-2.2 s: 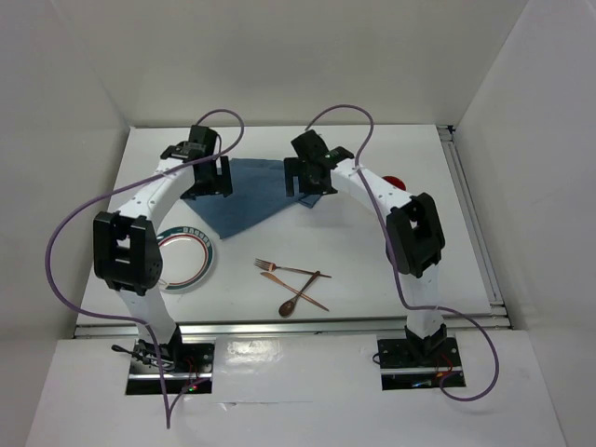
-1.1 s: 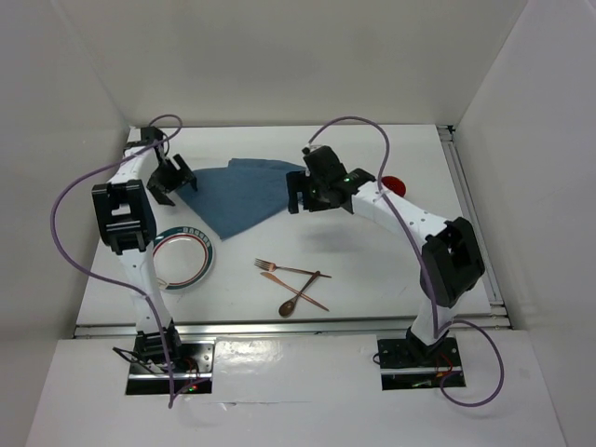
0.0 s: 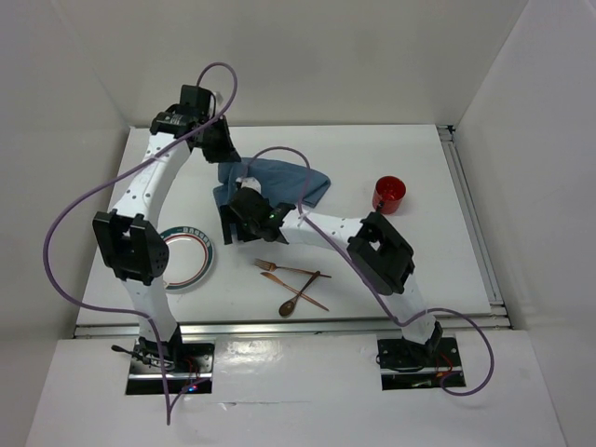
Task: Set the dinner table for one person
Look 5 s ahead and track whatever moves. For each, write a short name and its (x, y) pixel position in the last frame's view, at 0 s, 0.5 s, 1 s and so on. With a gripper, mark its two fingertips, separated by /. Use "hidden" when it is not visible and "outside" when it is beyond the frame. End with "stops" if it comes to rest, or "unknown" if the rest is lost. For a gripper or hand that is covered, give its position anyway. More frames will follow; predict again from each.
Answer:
blue cloth placemat: (267, 191) (268, 190) (269, 189) (269, 188) (270, 190) (287, 176) (304, 162) (299, 182) (295, 201) (295, 201) (290, 198)
robot's left gripper: (238, 159)/(238, 159) (240, 151)/(240, 151) (258, 144)/(258, 144) (265, 149)/(265, 149) (273, 157)/(273, 157) (273, 156)/(273, 156) (267, 138)/(267, 138) (231, 171)/(231, 171) (219, 189)/(219, 189) (219, 197)/(219, 197) (219, 196)/(219, 196)
robot's right gripper: (226, 237)/(254, 232) (251, 237)/(267, 238) (236, 236)/(263, 237) (225, 211)/(253, 217) (244, 208)/(256, 213) (295, 219)/(295, 219) (344, 125)/(344, 125) (324, 183)/(342, 181) (330, 231)/(351, 236) (329, 247)/(345, 259) (331, 242)/(331, 242)

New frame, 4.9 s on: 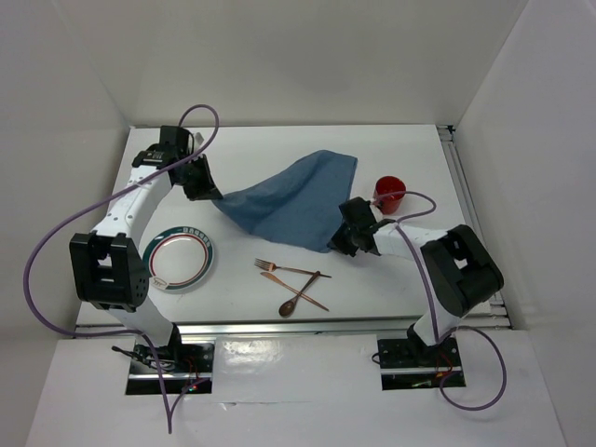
blue cloth placemat: (295, 201) (269, 185) (282, 190) (275, 203) (286, 203) (286, 203) (289, 203) stops
robot's left gripper: (220, 197)/(220, 197) (212, 154)/(212, 154) (185, 147)/(185, 147) (203, 139)/(203, 139) (205, 171)/(226, 161) (229, 197)/(229, 197) (241, 211)/(241, 211) (237, 213)/(237, 213) (178, 214)/(204, 201) (172, 292)/(188, 265) (182, 296)/(193, 271)
robot's right gripper: (331, 245)/(331, 245) (346, 177)/(346, 177) (376, 157)/(376, 157) (366, 146)/(366, 146) (347, 141)/(363, 149) (320, 199)/(320, 199) (334, 218)/(334, 218) (336, 218)/(336, 218) (306, 196)/(326, 197) (300, 214)/(322, 215) (300, 216)/(323, 216)

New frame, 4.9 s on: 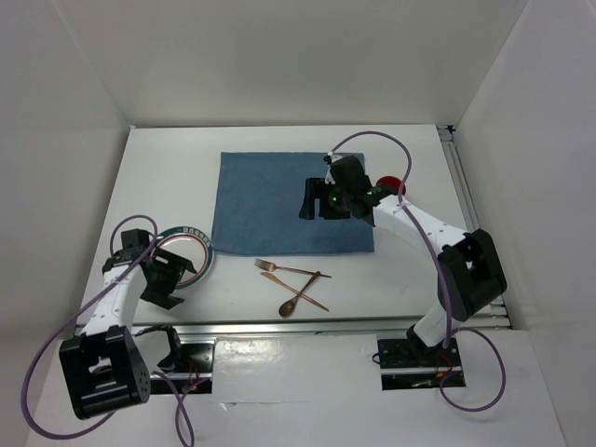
white plate with green rim: (178, 258) (179, 246) (181, 232) (227, 212) (290, 192) (300, 192) stops
red mug: (389, 195) (389, 195) (389, 195) (389, 195) (389, 195) (389, 195) (389, 195) (386, 196) (364, 152) (351, 156) (352, 161)
robot's left gripper: (181, 299)/(193, 272) (185, 278)/(187, 269) (177, 255)/(177, 252) (168, 202)/(169, 200) (264, 197)/(266, 196) (271, 201)/(275, 198) (252, 201)/(274, 192) (244, 188)/(267, 180) (236, 219)/(261, 213) (233, 245)/(258, 239) (238, 253)/(265, 249)
robot's right gripper: (300, 215)/(323, 215) (302, 217)/(325, 217) (302, 217)/(326, 217) (308, 214)/(332, 214) (365, 187)/(390, 195) (386, 194)/(412, 205) (397, 200)/(417, 212) (403, 200)/(403, 200) (383, 149)/(385, 149) (366, 164)/(367, 164) (351, 157)/(374, 164)

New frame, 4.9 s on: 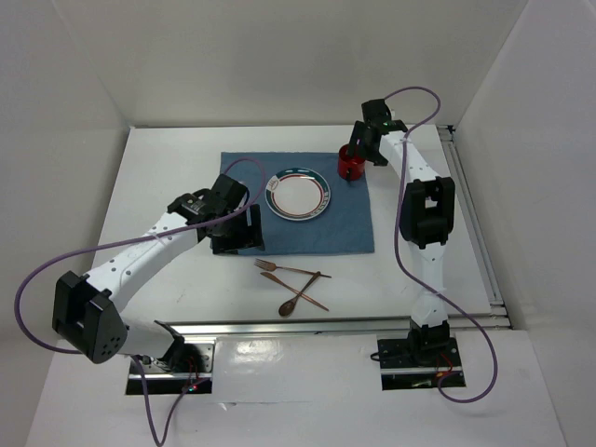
brown wooden spoon: (298, 295) (298, 295) (298, 295) (298, 295) (298, 295) (298, 295) (298, 295) (297, 291) (296, 285) (294, 280) (292, 271)
robot's left gripper: (237, 252)/(263, 248) (274, 273)/(298, 280) (295, 280)/(312, 288) (254, 251)/(274, 252) (216, 248)/(237, 242) (214, 249)/(234, 242) (208, 250)/(228, 242) stops
robot's right gripper: (352, 157)/(374, 164) (369, 141)/(397, 151) (383, 176)/(410, 187) (323, 254)/(345, 249) (302, 299)/(315, 285) (297, 294)/(307, 275) (298, 297)/(305, 278) (299, 293)/(304, 275) (303, 281)/(305, 274) (301, 282)/(305, 269) (300, 273)/(302, 265)

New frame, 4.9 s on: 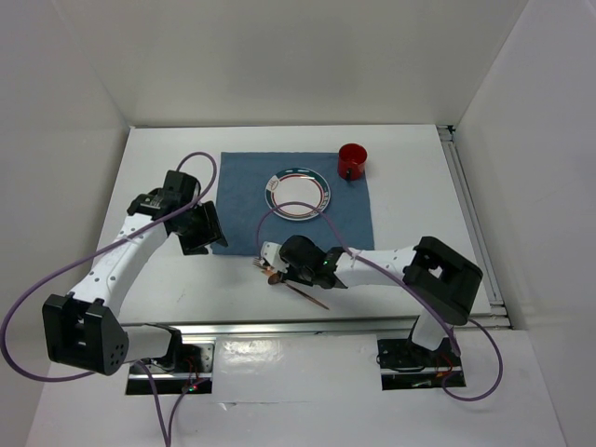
brown wooden spoon: (292, 272) (295, 267) (297, 263) (315, 228) (351, 210) (346, 213) stops
copper knife: (295, 290) (295, 290) (295, 290) (295, 290) (295, 290) (295, 290) (295, 290) (294, 290) (298, 283) (332, 228) (351, 214)
robot's left gripper: (207, 251)/(226, 243) (206, 251)/(225, 243) (208, 250)/(226, 242) (209, 250)/(228, 242) (234, 263)/(254, 256) (260, 286)/(281, 277) (233, 262)/(252, 248) (215, 261)/(233, 246) (212, 260)/(231, 245) (219, 260)/(237, 246) (222, 262)/(240, 248)
robot's right gripper: (300, 274)/(303, 265) (305, 272)/(305, 269) (303, 277)/(304, 275) (319, 235)/(321, 234) (346, 220)/(348, 221) (334, 209)/(359, 213) (301, 273)/(319, 261) (300, 301)/(308, 292) (299, 296)/(299, 296) (339, 234)/(339, 234) (353, 221)/(353, 221)

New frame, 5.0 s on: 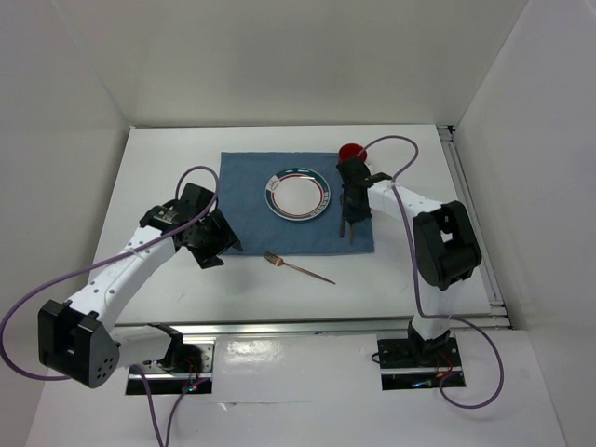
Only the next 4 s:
copper fork: (298, 268) (298, 268) (298, 268) (300, 267) (277, 236) (248, 201) (250, 207) stops
robot's left gripper: (222, 262)/(241, 248) (222, 262)/(240, 248) (216, 232)/(236, 220) (214, 232)/(235, 220) (210, 220)/(231, 207) (196, 208)/(218, 193) (195, 208)/(217, 193) (177, 213)/(203, 198) (171, 202)/(202, 186)
robot's right gripper: (353, 220)/(353, 220) (353, 215)/(360, 215) (314, 239)/(331, 233) (305, 275)/(312, 269) (299, 267)/(299, 267) (250, 210)/(250, 210) (241, 210)/(252, 212) (253, 177)/(282, 177) (371, 216)/(404, 226)

